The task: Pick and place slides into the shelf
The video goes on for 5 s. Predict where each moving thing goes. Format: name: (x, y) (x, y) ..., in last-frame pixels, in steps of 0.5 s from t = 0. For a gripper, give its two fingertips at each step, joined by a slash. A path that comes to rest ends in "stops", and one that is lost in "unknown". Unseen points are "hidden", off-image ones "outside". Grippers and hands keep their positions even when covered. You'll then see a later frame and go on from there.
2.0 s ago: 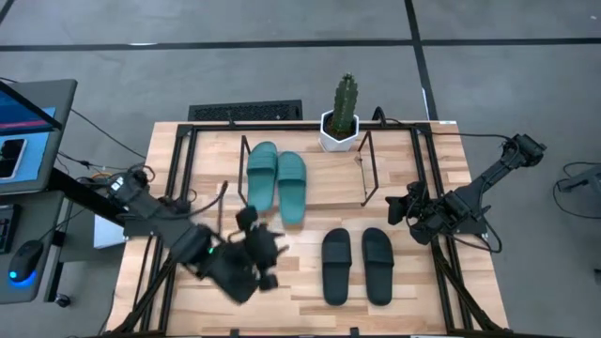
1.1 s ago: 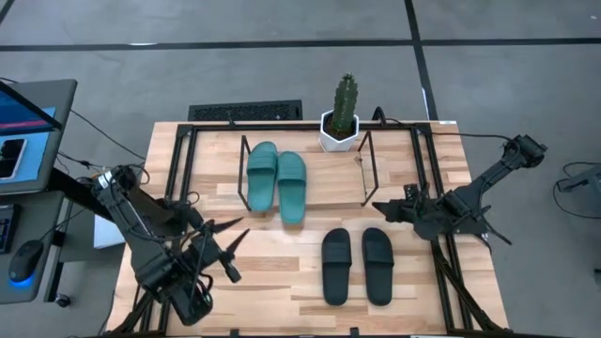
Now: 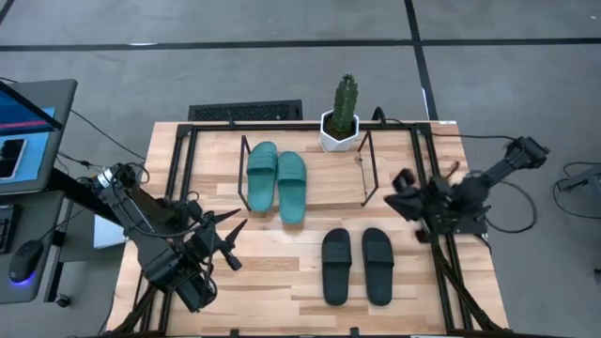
black slide sandal: (336, 266) (336, 266) (336, 266) (336, 266) (336, 266) (336, 266) (337, 266) (337, 264) (337, 261) (337, 257) (330, 239)
robot's left gripper: (242, 209)/(248, 217) (240, 208)/(246, 216) (240, 210)/(246, 219) (242, 220)/(248, 229) (242, 223)/(248, 232) (242, 228)/(247, 237) (241, 229)/(246, 238) stops
robot's right gripper: (385, 199)/(385, 198) (379, 214)/(378, 213) (365, 241)/(365, 240) (368, 271)/(368, 269) (353, 305)/(354, 285) (331, 318)/(333, 297) (331, 311)/(333, 291) (330, 303)/(332, 291) (334, 295)/(334, 295) (334, 290)/(334, 290) (323, 272)/(323, 272)

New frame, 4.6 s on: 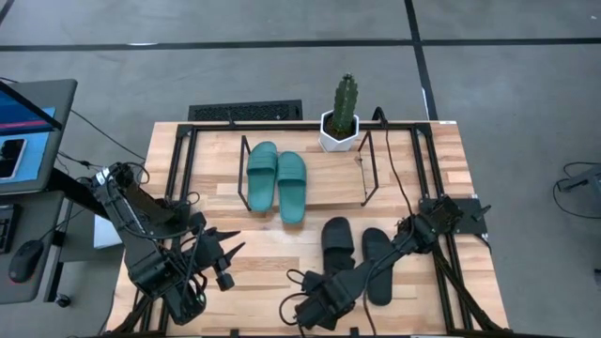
black slide sandal: (337, 256) (328, 234) (318, 212) (322, 201) (326, 189) (329, 180) (329, 181) (328, 181) (328, 182) stops
robot's left gripper: (241, 232)/(245, 241) (241, 233)/(246, 242) (241, 233)/(246, 242) (241, 234)/(246, 243) (241, 234)/(246, 243) (241, 234)/(245, 244) (241, 234)/(246, 244) (246, 241)/(250, 250) (250, 251)/(254, 261) stops
robot's right gripper: (332, 288)/(332, 288) (320, 267)/(321, 267) (312, 243)/(312, 243) (311, 237)/(311, 237) (318, 221)/(318, 221) (327, 209)/(327, 209) (327, 214)/(327, 214) (326, 211)/(326, 211) (322, 208)/(322, 208) (325, 216)/(325, 216) (322, 216)/(323, 216)

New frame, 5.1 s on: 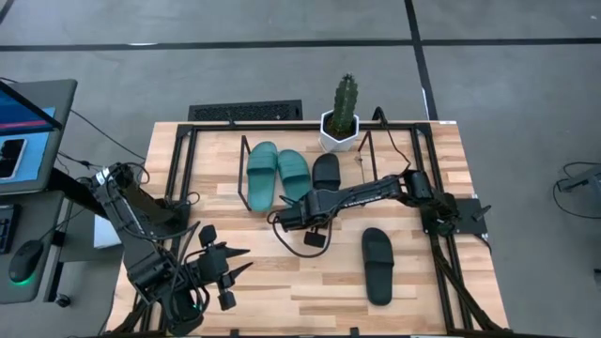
robot's right gripper: (320, 217)/(321, 216) (320, 223)/(324, 209) (311, 226)/(317, 207) (288, 248)/(293, 228) (303, 233)/(304, 230) (310, 224)/(310, 224) (310, 226)/(310, 226) (307, 220)/(307, 220) (308, 221)/(308, 221) (310, 229)/(310, 229) (307, 223)/(307, 223)

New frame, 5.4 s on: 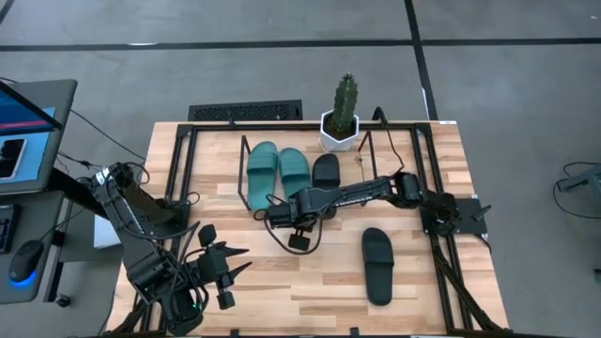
robot's left gripper: (249, 251)/(252, 261) (250, 251)/(253, 261) (250, 251)/(253, 261) (247, 248)/(250, 258) (229, 213)/(233, 223) (230, 166)/(236, 175) (226, 156)/(231, 165) (215, 149)/(219, 158) (215, 152)/(219, 161) stops
robot's right gripper: (304, 222)/(304, 222) (297, 217)/(297, 217) (295, 223)/(295, 223) (292, 191)/(292, 191) (300, 160)/(300, 160) (319, 146)/(319, 146) (317, 157)/(317, 157) (311, 159)/(311, 159) (312, 162)/(312, 162) (311, 166)/(311, 166) (307, 165)/(307, 165)

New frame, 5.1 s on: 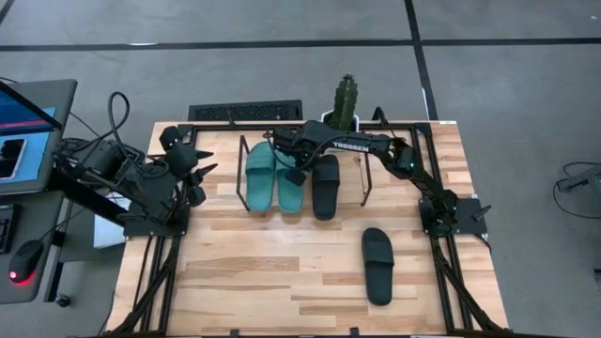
robot's right gripper: (306, 165)/(306, 165) (315, 160)/(315, 160) (327, 155)/(327, 155) (339, 165)/(339, 165) (344, 175)/(344, 175) (345, 176)/(345, 176) (345, 182)/(345, 182) (336, 180)/(336, 180) (333, 179)/(333, 179) (333, 179)/(333, 179) (336, 167)/(336, 167)

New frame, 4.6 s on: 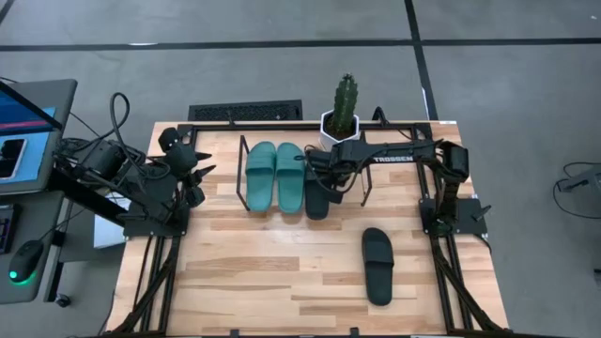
black slide sandal: (377, 266) (377, 266) (377, 266) (377, 266) (377, 266) (377, 266) (377, 266) (378, 266) (388, 253) (406, 254) (395, 257)
robot's left gripper: (213, 156)/(217, 165) (212, 156)/(217, 165) (212, 155)/(216, 164) (213, 155)/(217, 164) (216, 157)/(220, 166) (217, 159)/(220, 168) (217, 160)/(221, 169) (217, 161)/(221, 170) (220, 165)/(223, 174) stops
robot's right gripper: (335, 178)/(335, 178) (338, 161)/(338, 161) (377, 201)/(377, 201) (390, 267)/(390, 267) (373, 311)/(374, 309) (375, 311)/(379, 293) (378, 314)/(379, 296) (381, 304)/(381, 301) (382, 287)/(382, 287) (399, 284)/(399, 284) (396, 289)/(396, 289)

